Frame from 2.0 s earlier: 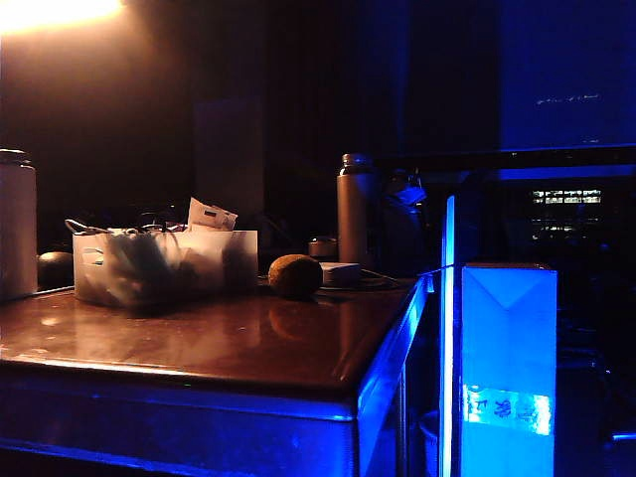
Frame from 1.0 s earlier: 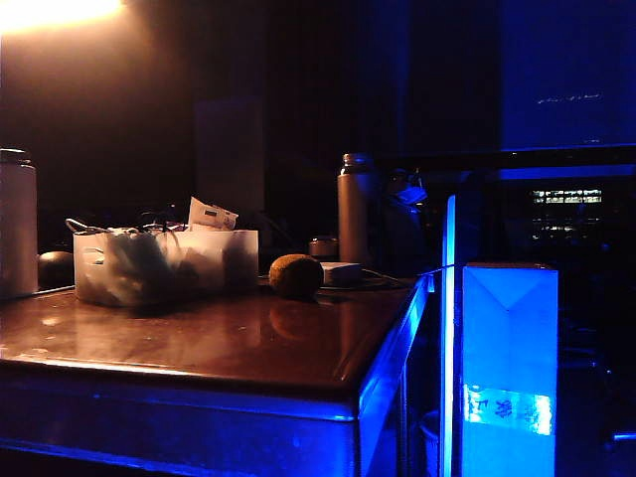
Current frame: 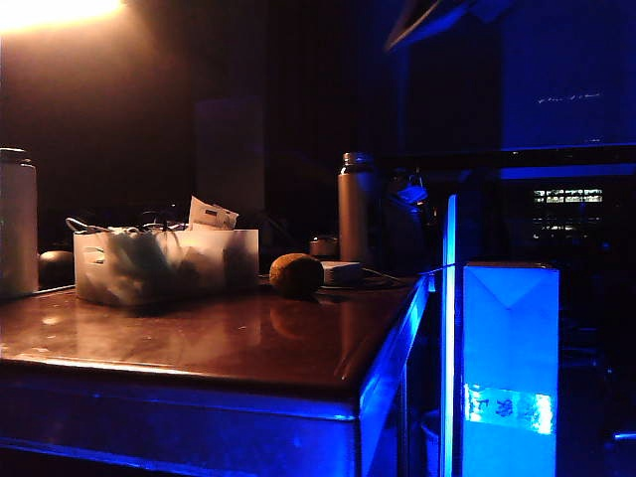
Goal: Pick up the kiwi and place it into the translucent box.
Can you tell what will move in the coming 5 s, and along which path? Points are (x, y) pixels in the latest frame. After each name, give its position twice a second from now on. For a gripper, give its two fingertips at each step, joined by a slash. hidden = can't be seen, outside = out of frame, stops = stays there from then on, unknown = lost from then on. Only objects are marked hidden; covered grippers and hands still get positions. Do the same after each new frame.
brown kiwi: (297, 275) (297, 275) (297, 275) (297, 275) (299, 275) (290, 243) (261, 154) (203, 192) (175, 211) stops
robot's right gripper: (397, 42)/(397, 42) (322, 189)/(322, 189) (284, 233)/(329, 231) (269, 250)/(314, 248) (269, 281)/(314, 279) (276, 282)/(308, 281) (241, 157)/(272, 159) (142, 192)/(182, 190) (145, 197)/(193, 193) (145, 180)/(199, 177) (262, 95)/(285, 92)

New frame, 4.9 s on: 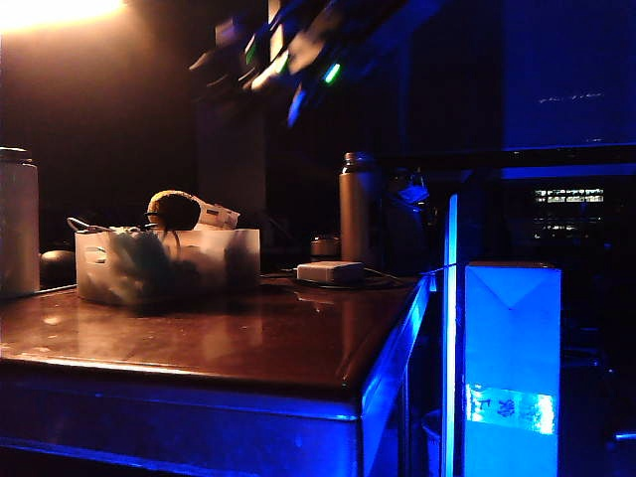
brown kiwi: (175, 211) (175, 211) (175, 211) (175, 211) (169, 212) (173, 212) (172, 212) (173, 212) (195, 212) stops
robot's right gripper: (229, 116)/(263, 114) outside (216, 146)/(216, 146) (190, 187)/(190, 187) (183, 210)/(183, 210) (189, 184)/(189, 184) (187, 184)/(187, 184) (165, 208)/(166, 208) (190, 205)/(190, 205) (176, 183)/(177, 183) (216, 180)/(216, 180)

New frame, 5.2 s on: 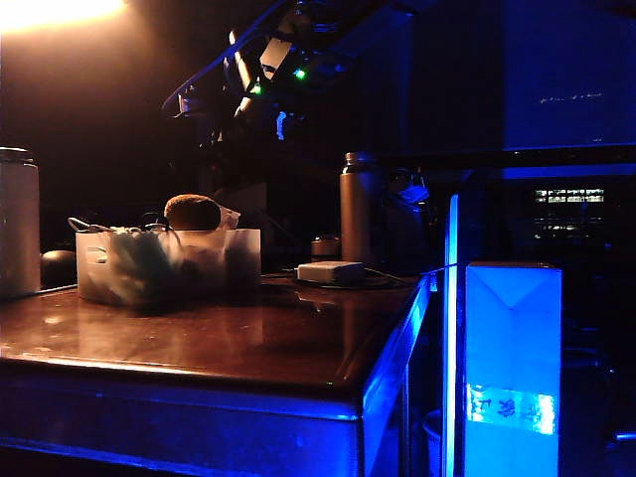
brown kiwi: (193, 214) (184, 214) (178, 214) stops
robot's right gripper: (219, 194)/(219, 194) (221, 207)/(222, 207) (205, 206)/(205, 206) (232, 187)/(232, 187) (294, 19)/(294, 19) outside outside outside outside outside (575, 40)/(575, 41)

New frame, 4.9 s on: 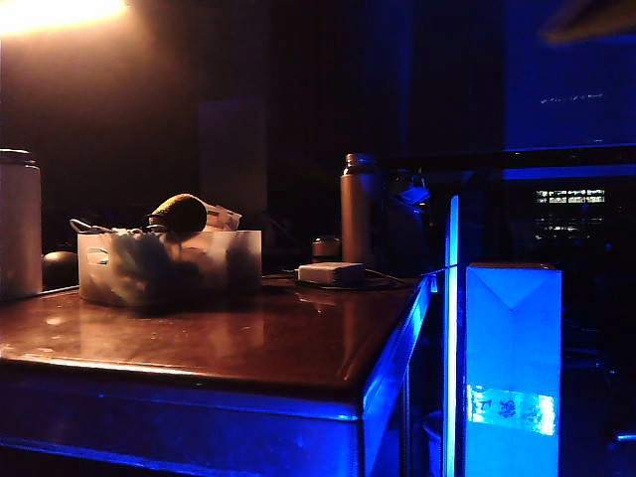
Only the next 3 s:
robot's right gripper: (556, 33)/(556, 33) (621, 87)/(621, 87) outside outside outside outside outside

